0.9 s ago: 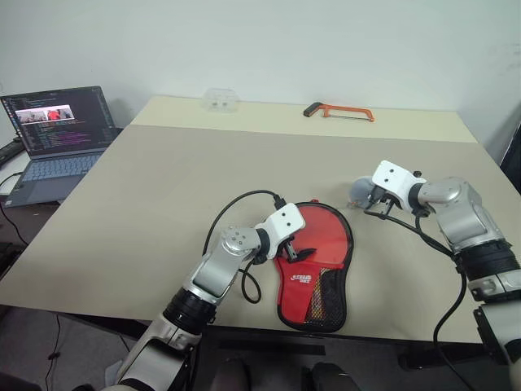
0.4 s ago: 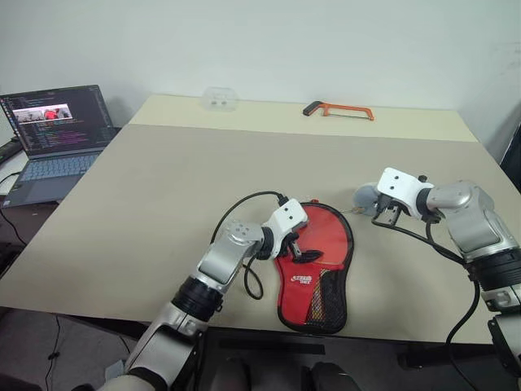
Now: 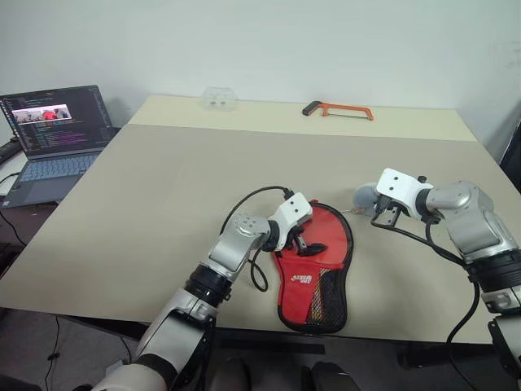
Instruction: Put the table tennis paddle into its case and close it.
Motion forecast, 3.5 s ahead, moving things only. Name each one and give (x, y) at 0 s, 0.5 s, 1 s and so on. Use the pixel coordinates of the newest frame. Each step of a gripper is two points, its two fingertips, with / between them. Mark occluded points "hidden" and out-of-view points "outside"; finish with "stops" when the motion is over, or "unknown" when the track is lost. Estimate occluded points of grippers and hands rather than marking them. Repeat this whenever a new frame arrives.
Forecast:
blue plush zipper charm: (369, 200) (370, 204) (383, 215) (392, 242) (389, 273) (374, 322) (366, 342) (367, 321)
left gripper: (327, 248)/(325, 245) (337, 246)/(335, 244) (338, 247)/(335, 244) (338, 244)/(335, 242) (339, 243)/(337, 240) (338, 242)/(336, 240) (334, 243)/(332, 241) (331, 244)/(329, 241)
right gripper: (370, 209)/(374, 200) (373, 213)/(377, 204) (388, 222)/(390, 214) (397, 253)/(398, 244) (393, 291)/(394, 280) (381, 348)/(380, 335) (377, 364)/(375, 350) (381, 331)/(379, 319)

